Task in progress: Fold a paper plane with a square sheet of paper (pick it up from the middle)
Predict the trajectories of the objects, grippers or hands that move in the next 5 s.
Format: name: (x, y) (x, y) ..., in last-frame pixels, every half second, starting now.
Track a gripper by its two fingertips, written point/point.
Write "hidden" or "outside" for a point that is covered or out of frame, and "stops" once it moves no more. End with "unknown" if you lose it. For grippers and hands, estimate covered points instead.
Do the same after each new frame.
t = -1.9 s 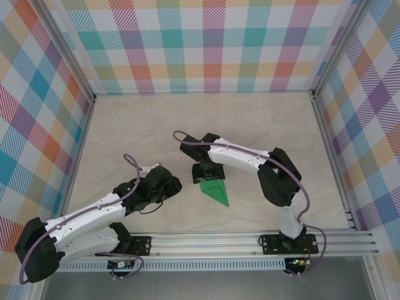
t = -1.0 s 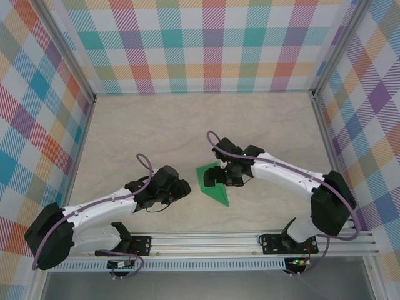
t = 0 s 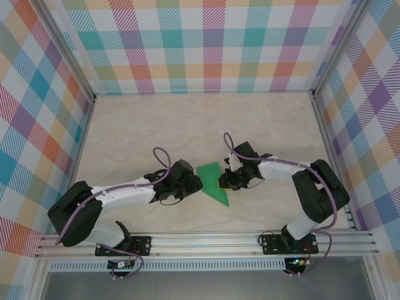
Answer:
robot's left gripper: (191, 190)/(200, 186) (196, 190)/(205, 186) (206, 188)/(213, 184) (209, 186)/(212, 184) (210, 183)/(210, 183) (210, 182)/(210, 182) stops
robot's right gripper: (219, 187)/(221, 188) (223, 188)/(225, 189) (223, 188)/(225, 189) (224, 187)/(227, 189) (227, 181)/(233, 183) (230, 185)/(237, 185) (222, 199)/(230, 193) (218, 198)/(225, 190) (215, 196)/(221, 187) stops

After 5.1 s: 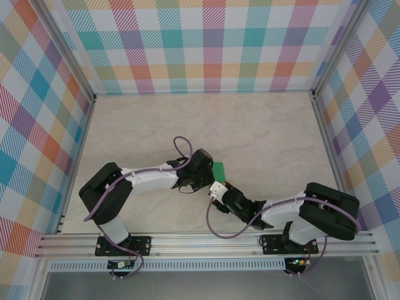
robot's left gripper: (212, 180)/(212, 180) (211, 179)/(211, 179) (210, 179)/(211, 179) (198, 176)/(209, 170) (191, 179)/(202, 173) (189, 179)/(200, 173) (188, 181)/(201, 173) (200, 181)/(211, 173) (206, 177)/(208, 176) stops
robot's right gripper: (214, 195)/(221, 186) (215, 190)/(218, 186) (217, 188)/(217, 188) (219, 184)/(219, 184) (216, 188)/(216, 188) (216, 192)/(216, 192) (215, 190)/(215, 190) (216, 191)/(216, 191) (215, 194)/(219, 191) (215, 193)/(219, 189) (217, 190)/(219, 189)

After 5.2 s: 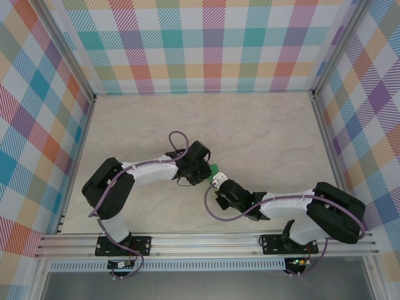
robot's left gripper: (206, 176)/(208, 175) (191, 171)/(201, 165) (185, 178)/(195, 173) (192, 180)/(199, 175) (201, 180)/(207, 176) (207, 180)/(213, 176) (209, 181)/(215, 177) (209, 181)/(216, 177) (208, 179)/(216, 175) (211, 181)/(219, 177) (214, 181)/(221, 177)

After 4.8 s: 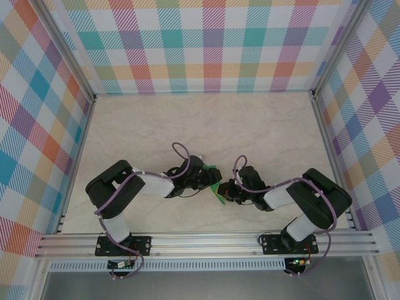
robot's right gripper: (216, 192)/(216, 192) (220, 193)/(222, 195) (221, 198)/(221, 198) (222, 200)/(224, 200) (226, 201)/(228, 202) (218, 193)/(218, 193) (218, 200)/(219, 201) (221, 202)/(221, 203) (223, 206)/(224, 206) (221, 198)/(221, 198) (219, 202)/(219, 202)

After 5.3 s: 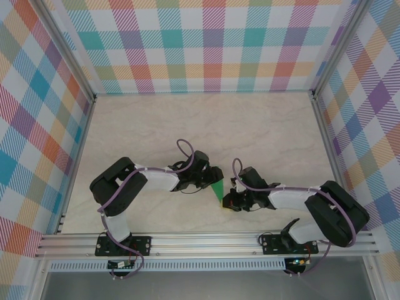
robot's left gripper: (215, 182)/(222, 178) (215, 182)/(222, 178) (215, 182)/(223, 178) (215, 182)/(222, 178) (215, 182)/(223, 178) (215, 181)/(224, 178) (215, 182)/(223, 180) (214, 183)/(220, 181) (213, 179)/(219, 177) (213, 177)/(219, 175) (210, 171)/(216, 169)
robot's right gripper: (222, 207)/(222, 207) (225, 205)/(226, 206) (217, 194)/(218, 195) (219, 191)/(220, 192) (217, 194)/(218, 195) (218, 197)/(218, 197) stops

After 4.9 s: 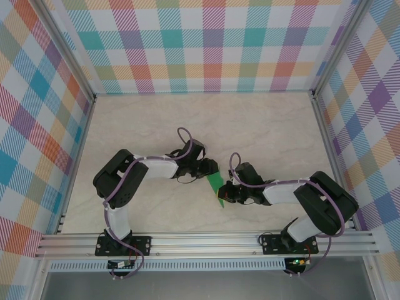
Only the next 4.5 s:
robot's left gripper: (210, 171)/(216, 169) (210, 168)/(216, 166) (202, 153)/(209, 151) (211, 162)/(216, 160) (214, 173)/(219, 172) stops
robot's right gripper: (218, 198)/(218, 198) (219, 198)/(219, 198) (218, 197)/(218, 197) (218, 198)/(218, 198) (219, 198)/(219, 198) (218, 194)/(219, 194) (216, 196)/(217, 197) (217, 199)/(218, 199) (223, 208)/(225, 209) (224, 202)/(226, 203)

